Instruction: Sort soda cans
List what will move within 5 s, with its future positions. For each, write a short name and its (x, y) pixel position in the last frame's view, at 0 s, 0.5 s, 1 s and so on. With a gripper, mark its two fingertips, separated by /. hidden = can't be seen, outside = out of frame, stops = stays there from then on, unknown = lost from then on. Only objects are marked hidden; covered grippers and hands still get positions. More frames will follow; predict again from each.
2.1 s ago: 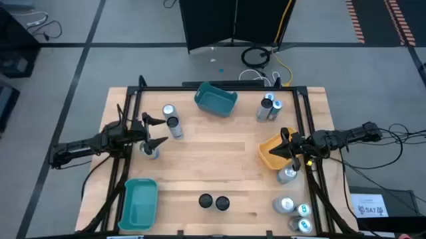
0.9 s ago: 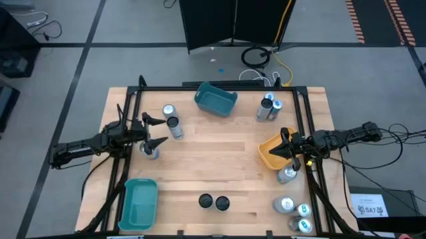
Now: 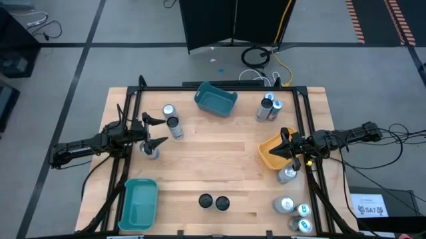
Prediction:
robot's left gripper: (167, 123)/(168, 138) (167, 123)/(168, 138) (167, 123)/(168, 138) (166, 121)/(168, 136) (165, 119)/(167, 134) (154, 105)/(158, 121) (155, 102)/(163, 112) (168, 128)/(180, 134) (159, 161)/(172, 166) (150, 190)/(166, 193) (150, 196)/(166, 200)

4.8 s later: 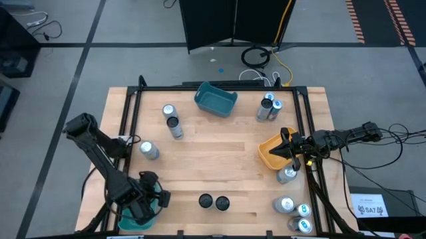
green plastic bin: (138, 204) (138, 204) (142, 202) (152, 198) (163, 182) (170, 165) (175, 158) stops
robot's left gripper: (152, 193)/(168, 197) (152, 198)/(164, 201) (161, 201)/(165, 202) (169, 195)/(169, 195) (180, 178)/(180, 178) (186, 160)/(186, 160) (190, 156)/(190, 156) (189, 155)/(192, 155) (188, 153)/(192, 153) (181, 136)/(184, 138) (172, 129)/(173, 134)

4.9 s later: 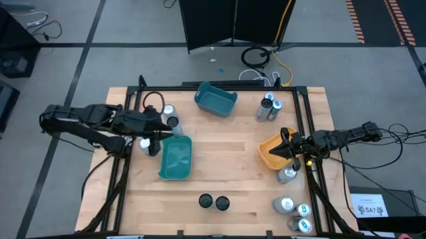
robot's left gripper: (173, 129)/(174, 134) (170, 129)/(171, 134) (168, 130)/(169, 135) (168, 130)/(169, 135) (168, 130)/(169, 135) (168, 130)/(169, 135) (168, 130)/(169, 135) (168, 130)/(169, 135) (164, 130)/(165, 136) stops
robot's right gripper: (269, 152)/(269, 152) (269, 152)/(269, 152) (269, 152)/(269, 152) (268, 147)/(268, 147) (272, 128)/(272, 128) (273, 126)/(273, 126) (252, 124)/(252, 124) (219, 119)/(219, 119) (212, 110)/(215, 107) (209, 114)/(213, 108) (218, 114)/(219, 111)

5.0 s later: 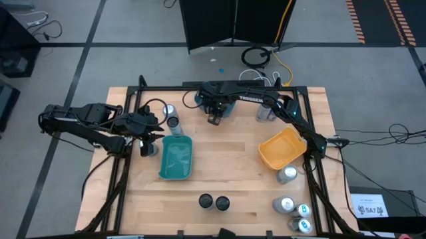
dark blue plastic bin: (216, 100) (216, 102) (217, 107) (224, 123) (227, 138) (220, 152) (213, 159) (210, 159) stops
robot's right gripper: (218, 114)/(219, 111) (226, 115)/(226, 115) (237, 118)/(237, 118) (241, 125)/(241, 125) (252, 137)/(252, 137) (239, 146)/(239, 146) (228, 148)/(228, 148) (225, 148)/(224, 148) (225, 146)/(224, 145) (225, 143)/(222, 142) (232, 131)/(233, 127)

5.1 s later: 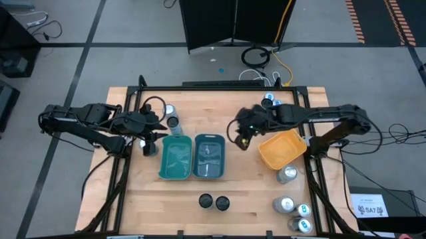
orange plastic bin: (282, 148) (282, 148) (282, 148) (282, 148) (280, 146) (271, 142) (264, 146) (256, 151) (250, 154) stops
robot's right gripper: (237, 131)/(240, 127) (271, 135)/(275, 135) (271, 140)/(275, 142) (269, 137)/(272, 140) (269, 137)/(272, 139) (254, 141)/(254, 141) (242, 147)/(242, 147) (234, 152)/(234, 152) (235, 154)/(235, 154) (234, 156)/(235, 156) (236, 151)/(238, 150)

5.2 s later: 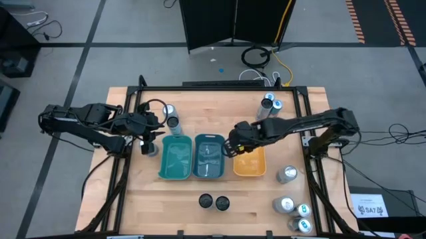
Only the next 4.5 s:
robot's left gripper: (165, 127)/(166, 132) (167, 126)/(168, 132) (175, 124)/(176, 129) (176, 123)/(176, 129) (175, 122)/(176, 128) stops
robot's right gripper: (237, 148)/(239, 147) (242, 147)/(244, 145) (244, 143)/(247, 138) (242, 140)/(252, 127) (239, 140)/(251, 128) stops

